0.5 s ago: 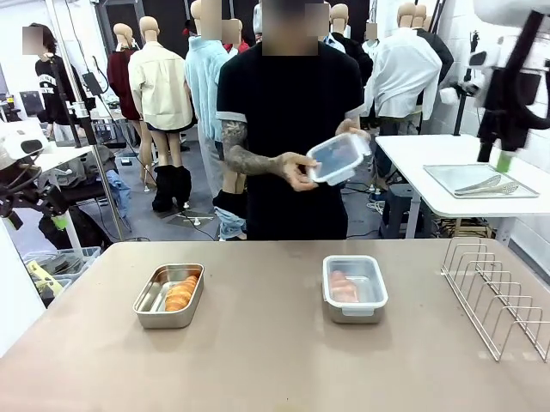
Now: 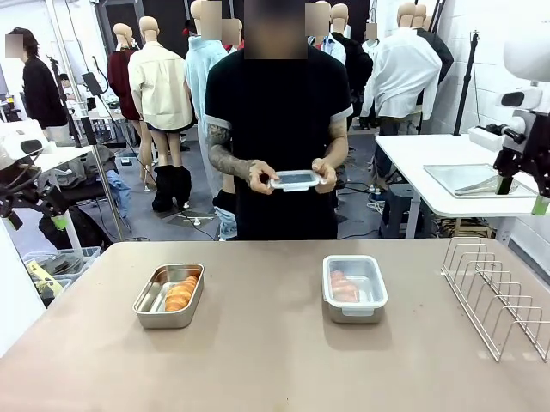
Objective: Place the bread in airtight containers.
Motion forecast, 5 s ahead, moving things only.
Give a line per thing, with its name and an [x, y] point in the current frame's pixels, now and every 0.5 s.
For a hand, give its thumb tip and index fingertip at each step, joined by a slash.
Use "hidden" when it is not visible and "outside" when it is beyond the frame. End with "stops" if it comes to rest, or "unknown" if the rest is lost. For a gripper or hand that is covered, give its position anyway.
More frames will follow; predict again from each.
clear plastic snap-on lid: [296, 180] [287, 183] [278, 186] [232, 216] [169, 276] [168, 286] stops
hand on the left: [278, 179]/[272, 191] [269, 182]/[261, 194] [260, 185]/[250, 198] [216, 214]/[199, 222] [152, 273]/[131, 282] [148, 283]/[127, 293] [149, 284]/[131, 293] [147, 285]/[136, 291] [149, 284]/[136, 289] stops
hand on the right: [314, 169]/[318, 187] [305, 174]/[311, 188] [297, 179]/[303, 188] [251, 209]/[262, 216] [192, 268]/[209, 276] [190, 278]/[207, 292] [191, 280]/[205, 299] stops

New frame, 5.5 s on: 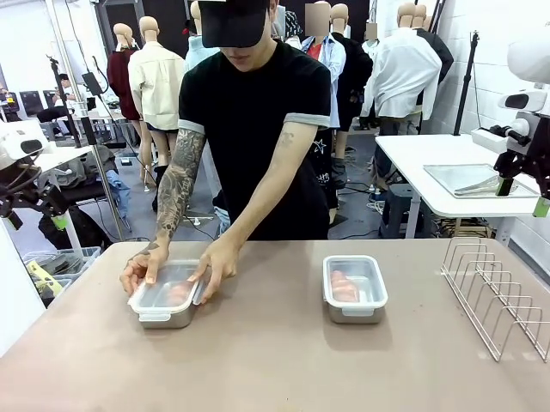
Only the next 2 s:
hand on the left: [150, 282]/[132, 293] [150, 285]/[136, 291] [184, 252]/[169, 274] [180, 257]/[172, 269] [193, 253]/[174, 251]
hand on the right: [189, 280]/[203, 301] [190, 282]/[199, 303] [162, 284]/[160, 312] [153, 300]/[158, 324] [213, 243]/[211, 274]

